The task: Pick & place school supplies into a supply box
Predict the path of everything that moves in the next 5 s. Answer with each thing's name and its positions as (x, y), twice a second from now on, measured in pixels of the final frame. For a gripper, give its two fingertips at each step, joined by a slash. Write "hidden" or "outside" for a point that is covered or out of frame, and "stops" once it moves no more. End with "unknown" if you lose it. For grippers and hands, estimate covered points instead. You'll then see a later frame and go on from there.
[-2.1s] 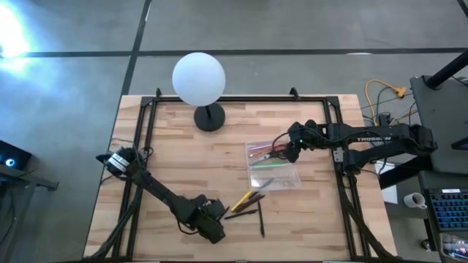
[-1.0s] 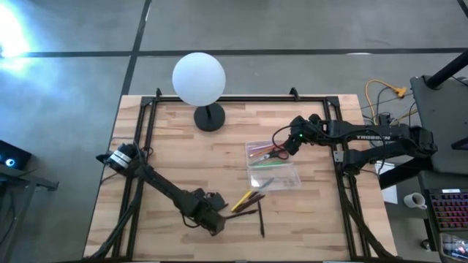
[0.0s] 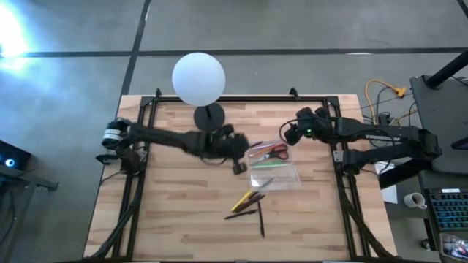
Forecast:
clear plastic supply box: (273, 166) (273, 166) (273, 166) (273, 166) (273, 166) (273, 166) (260, 168) (245, 166) (241, 161) stops
red-handled scissors: (272, 155) (272, 155) (272, 155) (272, 155) (272, 155) (272, 155) (263, 158) (245, 155) (240, 149) stops
green marker: (268, 164) (268, 164) (268, 164) (268, 164) (268, 164) (268, 164) (257, 167) (241, 165) (237, 160) stops
pink pen: (264, 147) (264, 147) hidden (264, 147) (264, 147) (263, 147) (255, 149) (237, 146) (233, 142) stops
orange pencil: (265, 151) (265, 151) (265, 151) (265, 151) (265, 151) (265, 151) (256, 152) (238, 150) (233, 146) stops
dark red pen: (249, 148) (264, 145) (263, 150) (263, 151) (263, 151) (263, 151) (255, 153) (237, 151) (233, 148) stops
robot's left gripper: (246, 149)/(246, 150) (270, 147)/(270, 148) (267, 147)/(269, 151) (249, 156)/(250, 162) (229, 173)/(232, 178) (227, 176)/(229, 180) (221, 178)/(224, 183) (218, 187)/(221, 191) (217, 186)/(220, 191) (217, 187)/(220, 192) (216, 191)/(218, 196)
robot's right gripper: (290, 123)/(297, 118) (299, 114)/(307, 110) (298, 118)/(305, 113) (297, 128)/(304, 122) (308, 152)/(315, 148) (299, 162)/(306, 159) (277, 171)/(283, 169) (255, 165)/(260, 162) (277, 154)/(280, 147) (288, 182)/(284, 174) (274, 186)/(272, 177)

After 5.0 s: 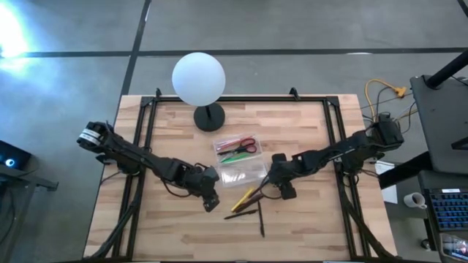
clear plastic supply box: (241, 160) (241, 160) (241, 160) (242, 160) (243, 161) (243, 167) (231, 171) (225, 171) stops
red-handled scissors: (239, 149) (239, 149) (239, 149) (240, 149) (242, 150) (247, 159) (242, 166) (240, 170) stops
green marker: (236, 158) (236, 158) (236, 158) (237, 158) (238, 159) (239, 165) (232, 167) (228, 169) stops
pink pen: (233, 142) (233, 142) (233, 142) (234, 142) (235, 143) (241, 148) (243, 155) (244, 160) stops
orange pencil: (233, 145) (233, 145) (233, 145) (234, 145) (235, 146) (241, 151) (241, 157) (242, 162) stops
dark red pen: (233, 145) (233, 145) (233, 145) (234, 146) (236, 146) (241, 152) (242, 160) (244, 167) stops
robot's left gripper: (215, 192)/(218, 196) (214, 196)/(217, 201) (222, 199)/(225, 203) (229, 197)/(233, 200) (226, 190)/(230, 192) (220, 182)/(224, 184) (200, 175)/(204, 178) (191, 167)/(196, 169) (184, 164)/(189, 167) (191, 176)/(195, 180) (188, 200)/(192, 204)
robot's right gripper: (274, 185)/(272, 177) (274, 165)/(275, 156) (270, 133)/(273, 128) (252, 126)/(254, 125) (256, 134)/(258, 132) (263, 148)/(264, 146) (260, 162)/(260, 160) (253, 167)/(254, 165) (265, 159)/(264, 156) (277, 179)/(273, 172) (270, 191)/(266, 184)

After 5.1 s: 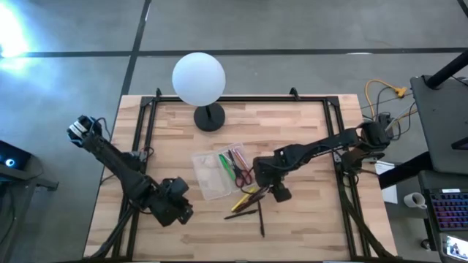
black pen: (262, 189) (262, 189) (262, 189) (262, 189) (262, 189) (262, 189) (261, 189) (261, 187) (268, 183) (271, 181) (272, 182)
robot's left gripper: (189, 202)/(192, 206) (193, 211)/(197, 215) (193, 212)/(197, 216) (193, 211)/(196, 216) (194, 210)/(197, 215) (194, 210)/(197, 215) (194, 210)/(197, 215) (194, 208)/(198, 213) (196, 205)/(200, 210) (199, 200)/(203, 204) (200, 199)/(204, 202)
robot's right gripper: (268, 192)/(265, 186) (251, 194)/(251, 194) (240, 194)/(240, 194) (229, 187)/(228, 187) (258, 176)/(258, 174) (270, 187)/(267, 180) (269, 187)/(267, 182) (268, 184)/(267, 182) (276, 180)/(276, 179) (278, 175)/(278, 175) (282, 176)/(282, 174)

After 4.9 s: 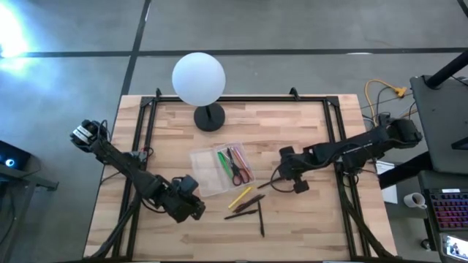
black pen: (272, 182) (272, 182) (272, 183) (267, 178) (260, 171) (252, 163) (243, 166) (234, 171) stops
robot's left gripper: (200, 199)/(204, 203) (200, 200)/(204, 203) (200, 200)/(204, 203) (200, 200)/(204, 203) (200, 200)/(204, 203) (200, 200)/(204, 203) (200, 200)/(204, 204) (208, 204)/(211, 209) (229, 219)/(232, 226) (232, 217)/(234, 223) (231, 216)/(232, 220)
robot's right gripper: (283, 175)/(283, 174) (280, 179)/(277, 172) (279, 182)/(276, 176) (277, 180)/(276, 179) (280, 177)/(280, 177) (261, 165)/(261, 164) (240, 166)/(242, 167) (260, 178)/(260, 171) (282, 179)/(280, 171) (285, 182)/(283, 174) (290, 192)/(286, 184)

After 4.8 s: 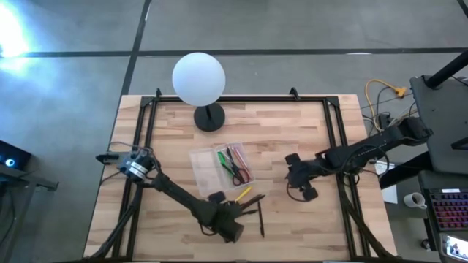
black pen: (241, 214) (242, 220) (243, 191) (241, 166) (235, 163) (235, 162) hidden (235, 162) stops
black pen: (261, 219) (261, 219) (261, 219) (261, 219) (261, 219) (260, 220) (257, 220) (257, 220) (259, 213) (252, 188) (240, 166)
robot's left gripper: (230, 213)/(232, 219) (233, 222)/(233, 223) (239, 204)/(239, 205) (241, 172)/(242, 172) (235, 169)/(238, 169) (230, 158)/(234, 158) (238, 145)/(242, 146) (236, 153)/(240, 153) (236, 155)/(240, 155) (228, 166)/(232, 167) (232, 191)/(235, 192)
robot's right gripper: (289, 187)/(285, 179) (285, 195)/(280, 188) (283, 195)/(278, 189) (282, 199)/(276, 193) (269, 211)/(263, 206) (265, 218)/(260, 215) (260, 217)/(256, 215) (259, 222)/(253, 219) (260, 212)/(260, 212) (254, 184)/(253, 183) (236, 162)/(237, 160)

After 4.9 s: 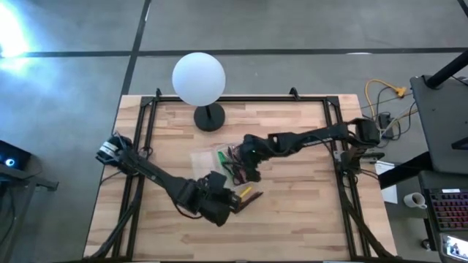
yellow highlighter: (240, 197) (240, 197) (240, 197) (240, 197) (240, 197) (241, 197) (242, 197) (242, 194) (243, 181) (244, 167) (242, 161)
robot's left gripper: (231, 189)/(234, 191) (226, 192)/(230, 193) (233, 200)/(235, 202) (233, 201)/(238, 205) (233, 201)/(237, 206) (236, 201)/(240, 206) (235, 201)/(238, 204) (236, 202)/(236, 202) (245, 196)/(246, 196) (243, 172)/(243, 172) (237, 174)/(238, 174)
robot's right gripper: (239, 164)/(239, 162) (238, 163)/(239, 162) (241, 161)/(243, 156) (243, 163)/(247, 154) (245, 153)/(250, 143) (247, 152)/(251, 142) (250, 154)/(254, 144) (250, 153)/(254, 142) (254, 139)/(260, 129) (257, 138)/(264, 127) (261, 134)/(268, 124)

